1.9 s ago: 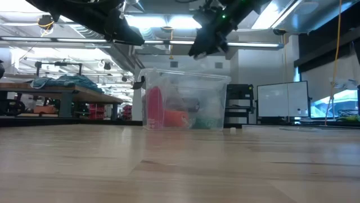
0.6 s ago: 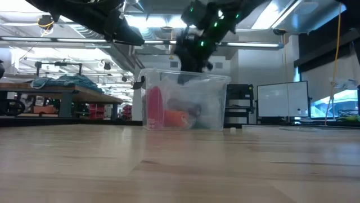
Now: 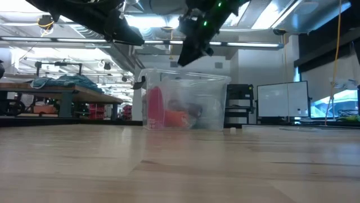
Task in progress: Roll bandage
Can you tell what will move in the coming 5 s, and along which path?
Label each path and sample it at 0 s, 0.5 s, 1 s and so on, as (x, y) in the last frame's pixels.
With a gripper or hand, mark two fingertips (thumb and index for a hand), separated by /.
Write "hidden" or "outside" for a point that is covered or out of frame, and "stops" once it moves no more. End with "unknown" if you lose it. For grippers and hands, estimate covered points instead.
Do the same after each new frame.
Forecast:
clear plastic storage bin: (184, 100) (184, 100) (184, 100) (184, 100) (184, 100) (184, 100) (182, 100) (178, 100) (174, 100) stops
clear lid with black handle: (287, 127) (287, 127) (287, 127) (287, 127) (287, 127) (286, 128) (282, 125) (276, 99) (265, 42) (226, 11) (208, 8)
white rolled bandage: (183, 92) (183, 92) (183, 92) (183, 92) (183, 92) (183, 92) (181, 92) (177, 92) (174, 92) stops
pink plastic case: (155, 107) (155, 107) (155, 107) (155, 107) (155, 107) (155, 107) (152, 107) (148, 107) (145, 107) stops
orange roll: (176, 118) (176, 118) (176, 118) (176, 118) (176, 118) (176, 118) (173, 118) (169, 118) (166, 118) stops
dark gray roll: (185, 108) (185, 108) (185, 108) (185, 108) (185, 108) (185, 108) (183, 108) (180, 108) (175, 108) stops
black bin latch: (228, 89) (228, 89) (228, 89) (228, 89) (228, 89) (228, 89) (226, 89) (221, 89) (217, 89) stops
robot's left gripper: (141, 44)/(143, 44) (143, 43)/(144, 41) (144, 42)/(144, 40) (144, 42)/(144, 40) (144, 42)/(144, 40) (144, 42)/(144, 40) (143, 43)/(144, 41) (143, 43)/(144, 42) (145, 39)/(144, 38) (152, 21)/(152, 18) outside
robot's right gripper: (179, 64)/(182, 66) (229, 35)/(230, 37) (265, 91)/(266, 91) (272, 125)/(275, 125) (276, 129)/(279, 128) (279, 134)/(282, 133) (286, 140)/(286, 139) (305, 105)/(305, 105) (294, 15)/(294, 15) outside outside

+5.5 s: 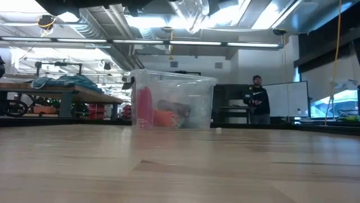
clear plastic storage bin: (173, 100) (173, 100) (173, 100) (173, 100) (173, 100) (161, 100) (150, 100) (147, 100) (151, 100) (155, 100) (157, 100)
clear lid with black handle: (190, 5) (186, 4) (182, 5) (167, 12) (140, 24) (135, 32) (133, 35) (140, 50) (150, 68) (154, 71) (157, 71)
white rolled bandage: (173, 92) (173, 92) (173, 92) (173, 92) (173, 92) (163, 92) (153, 92) (152, 92) (155, 92) (159, 92) (161, 92)
pink plastic case: (145, 107) (145, 107) (145, 107) (145, 107) (145, 107) (131, 107) (119, 107) (117, 107) (121, 107) (125, 107) (127, 107)
orange roll: (165, 118) (165, 118) (165, 118) (165, 118) (165, 118) (151, 118) (140, 118) (138, 118) (142, 118) (146, 118) (148, 118)
dark gray roll: (174, 108) (174, 108) (174, 108) (174, 108) (174, 108) (164, 108) (156, 108) (155, 108) (158, 108) (162, 108) (164, 108)
black bin latch: (215, 89) (215, 89) (215, 89) (215, 89) (215, 89) (205, 88) (197, 88) (195, 87) (198, 88) (201, 89) (203, 89)
hand on the left: (255, 101)/(256, 103) (262, 98)/(264, 100) (268, 96)/(270, 98) (270, 95)/(272, 97) (273, 94)/(275, 96) (291, 92)/(294, 94) (302, 89)/(305, 91) (307, 87)/(310, 89) (314, 86)/(318, 88) (319, 84)/(323, 86) (318, 83)/(322, 85)
hand on the right: (258, 101)/(256, 103) (264, 98)/(262, 100) (271, 96)/(268, 98) (273, 95)/(271, 97) (276, 94)/(273, 97) (294, 92)/(291, 94) (305, 89)/(302, 92) (310, 87)/(307, 90) (317, 85)/(314, 88) (322, 83)/(319, 86) (321, 82)/(318, 85)
robot's left gripper: outside outside outside (156, 5)/(156, 4) (139, 23)/(139, 22) (131, 34)/(132, 34) (129, 36)/(129, 36) (141, 50)/(141, 50) (157, 74)/(157, 75) (157, 77)/(157, 77) (161, 78)/(161, 78)
robot's right gripper: outside outside outside outside (224, 71)/(227, 71) (216, 94)/(218, 93) (202, 87)/(203, 86) (203, 89)/(204, 88) (204, 91)/(205, 91) stops

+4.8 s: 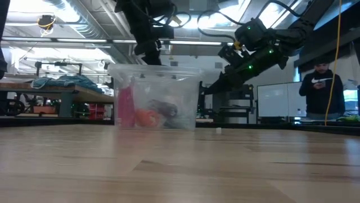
dark gray roll: (163, 108) (165, 108) (167, 108) (168, 109) (166, 108) (162, 108) (157, 109) stops
black bin latch: (202, 89) (205, 89) (207, 89) (207, 89) (206, 88) (201, 88) (196, 89) stops
robot's left gripper: (161, 76)/(161, 76) (163, 73)/(163, 75) (177, 58)/(178, 59) (176, 84)/(178, 86) (179, 73)/(182, 74) (190, 73)/(193, 74) (183, 69)/(186, 71) (155, 60)/(156, 60) (152, 73)/(153, 74) (153, 70)/(153, 70) (149, 72)/(149, 72)
robot's right gripper: (204, 92)/(205, 91) (206, 95)/(208, 94) (209, 98)/(211, 97) (208, 97)/(210, 97) (214, 91)/(216, 90) (209, 85)/(210, 85) stops

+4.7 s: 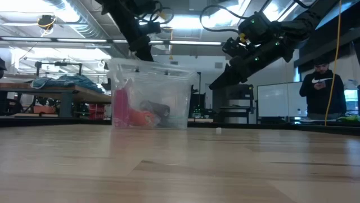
clear plastic storage bin: (151, 99) (151, 99) (152, 100) (153, 100) (153, 100) (154, 100) (154, 100) (155, 98) (161, 98) (166, 97) (167, 96)
clear lid with black handle: (152, 68) (152, 70) (153, 73) (153, 74) (154, 74) (154, 74) (154, 74) (155, 72) (161, 69) (166, 66) (168, 65)
white rolled bandage: (154, 92) (155, 93) (155, 93) (156, 93) (157, 93) (157, 93) (157, 93) (158, 93) (165, 92) (170, 91) (172, 90)
pink plastic case: (121, 107) (122, 107) (123, 107) (123, 107) (124, 107) (124, 107) (124, 107) (126, 106) (129, 106) stops
orange roll: (142, 118) (143, 118) (144, 118) (144, 118) (145, 118) (145, 118) (145, 118) (146, 116) (151, 117) (155, 118) (156, 118)
dark gray roll: (155, 109) (156, 109) (156, 109) (157, 109) (158, 109) (159, 109) (159, 109) (160, 109) (166, 109) (171, 108) (172, 108)
black bin latch: (194, 90) (195, 90) (195, 90) (196, 90) (198, 89) (199, 89) (199, 89) (199, 88) (206, 87) (216, 86) (219, 85)
hand on the left: (319, 83)/(323, 85) (319, 83)/(323, 85) (319, 83)/(323, 86) (319, 84)/(324, 86) (320, 85)/(325, 88) (328, 87)/(333, 89) (334, 91)/(338, 93) (338, 93)/(343, 96) (341, 93)/(345, 96) (342, 93)/(346, 96) (340, 95)/(345, 98)
hand on the right: (323, 82)/(319, 86) (323, 83)/(319, 86) (322, 83)/(319, 86) (323, 83)/(320, 87) (325, 84)/(322, 88) (332, 85)/(329, 90) (338, 89)/(335, 93) (342, 92)/(339, 96) (345, 93)/(342, 97) (346, 92)/(342, 97) (344, 96)/(341, 99)
robot's left gripper: (153, 67)/(153, 67) (152, 72)/(152, 73) (153, 76)/(153, 77) (153, 77)/(153, 77) (154, 75)/(154, 77) (158, 68)/(158, 70) (150, 51)/(153, 51) (143, 81)/(147, 83) (150, 85)/(153, 86) (160, 80)/(162, 82) (150, 71)/(152, 73)
robot's right gripper: (210, 87)/(210, 88) (209, 87)/(210, 87) (210, 87)/(210, 88) (212, 92)/(214, 93) (213, 92)/(214, 93) (212, 92)/(215, 93) (213, 93)/(215, 94) (212, 91)/(214, 92) (211, 84)/(212, 85) (195, 60)/(198, 61) (195, 80)/(198, 82)

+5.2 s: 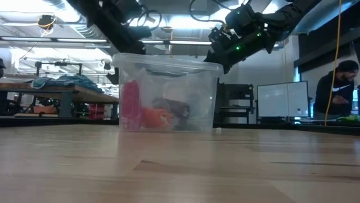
clear plastic storage bin: (167, 96) (166, 96) (166, 96) (167, 96) (167, 96) (169, 96) (157, 97) (143, 97) (134, 97) stops
clear lid with black handle: (168, 64) (166, 65) (167, 65) (167, 65) (168, 65) (169, 65) (157, 66) (143, 67) (134, 67) stops
white rolled bandage: (172, 90) (171, 90) (172, 90) (172, 90) (172, 90) (174, 90) (163, 90) (150, 91) (142, 91) stops
pink plastic case: (131, 106) (130, 106) (130, 106) (131, 106) (131, 106) (133, 106) (122, 106) (110, 106) (102, 106) stops
orange roll: (156, 118) (155, 118) (155, 118) (156, 118) (156, 118) (158, 118) (147, 118) (133, 118) (125, 117) stops
dark gray roll: (172, 108) (171, 108) (172, 108) (172, 108) (173, 108) (174, 108) (165, 108) (153, 108) (146, 108) stops
black bin latch: (219, 85) (218, 85) (219, 85) (219, 85) (220, 85) (220, 85) (209, 85) (194, 85) (186, 85) (187, 85) (185, 83)
hand on the left: (339, 97)/(344, 100) (334, 95)/(339, 98) (328, 92)/(332, 95) (327, 93)/(331, 95) (326, 94)/(330, 96) (326, 94)/(330, 96) (326, 94)/(330, 96) (326, 94)/(330, 96) (326, 94)/(330, 96) (330, 93)/(335, 95) (344, 93)/(348, 95)
hand on the right: (343, 98)/(340, 101) (340, 95)/(336, 99) (334, 92)/(330, 95) (332, 92)/(329, 96) (331, 92)/(328, 96) (331, 92)/(328, 96) (331, 92)/(328, 96) (331, 92)/(328, 96) (331, 92)/(328, 96) (335, 90)/(332, 94) (348, 89)/(347, 92)
robot's left gripper: (149, 72)/(151, 74) (148, 90)/(151, 90) (148, 69)/(151, 68) (142, 81)/(145, 81) (150, 70)/(154, 70) (151, 80)/(154, 80) (160, 66)/(163, 65) (143, 82)/(141, 85) (154, 47)/(154, 46) (177, 82)/(180, 80) (175, 89)/(176, 86)
robot's right gripper: (194, 80)/(198, 82) (194, 80)/(197, 82) (194, 80)/(197, 83) (194, 80)/(197, 83) (191, 64)/(196, 68) (201, 74)/(204, 75) (201, 81)/(206, 84) (213, 64)/(213, 68) (199, 81)/(201, 81) (196, 95)/(199, 92) (193, 99)/(194, 96)

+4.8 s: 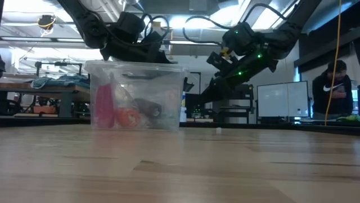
clear plastic storage bin: (137, 98) (129, 96) (128, 95) (128, 95) (127, 95) (126, 95) (127, 95) (128, 95) (128, 95) (127, 95) (143, 95)
clear lid with black handle: (137, 68) (127, 64) (126, 63) (126, 64) (125, 64) (124, 64) (125, 64) (127, 63) (127, 62) (126, 62) (143, 62)
white rolled bandage: (145, 91) (136, 90) (134, 89) (134, 89) (134, 89) (132, 89) (133, 89) (135, 89) (135, 89) (135, 89) (151, 89)
pink plastic case: (105, 106) (94, 106) (94, 106) (94, 106) (93, 106) (92, 105) (93, 105) (94, 105) (94, 105) (94, 105) (109, 105)
orange roll: (128, 117) (118, 117) (116, 117) (116, 117) (115, 117) (114, 117) (115, 117) (117, 117) (117, 117) (117, 117) (132, 118)
dark gray roll: (148, 108) (139, 107) (138, 107) (138, 107) (138, 107) (137, 107) (138, 107) (139, 107) (140, 107) (140, 107) (155, 107)
black bin latch: (188, 86) (180, 79) (179, 79) (179, 76) (179, 73) (180, 73) (180, 73) (183, 73) (184, 72) (184, 72) (200, 72)
hand on the left: (336, 92)/(341, 94) (354, 94)/(358, 95) (354, 94)/(359, 95) (353, 94)/(358, 95) (346, 92)/(351, 93) (331, 87)/(336, 87) (325, 85)/(330, 86) stops
hand on the right: (341, 87)/(338, 91) (357, 92)/(359, 94) (357, 92)/(359, 94) (357, 92)/(359, 94) (351, 90)/(351, 93) (338, 84)/(334, 88) (330, 83)/(327, 86) stops
robot's left gripper: (176, 87)/(179, 85) (175, 85)/(172, 80) (173, 84)/(171, 80) (173, 85)/(170, 81) (173, 85)/(170, 81) (175, 87)/(172, 84) (176, 87)/(173, 84) (177, 86)/(175, 83) (176, 66)/(176, 62) (110, 63)/(110, 62) (86, 75)/(87, 73)
robot's right gripper: (196, 101)/(198, 98) (190, 90)/(189, 91) (188, 90)/(188, 91) (181, 89)/(182, 92) (184, 76)/(184, 80) (179, 72)/(182, 77) (182, 73)/(185, 78) (174, 57)/(178, 63) (183, 43)/(186, 50) (162, 64)/(165, 69) (190, 67)/(191, 71)

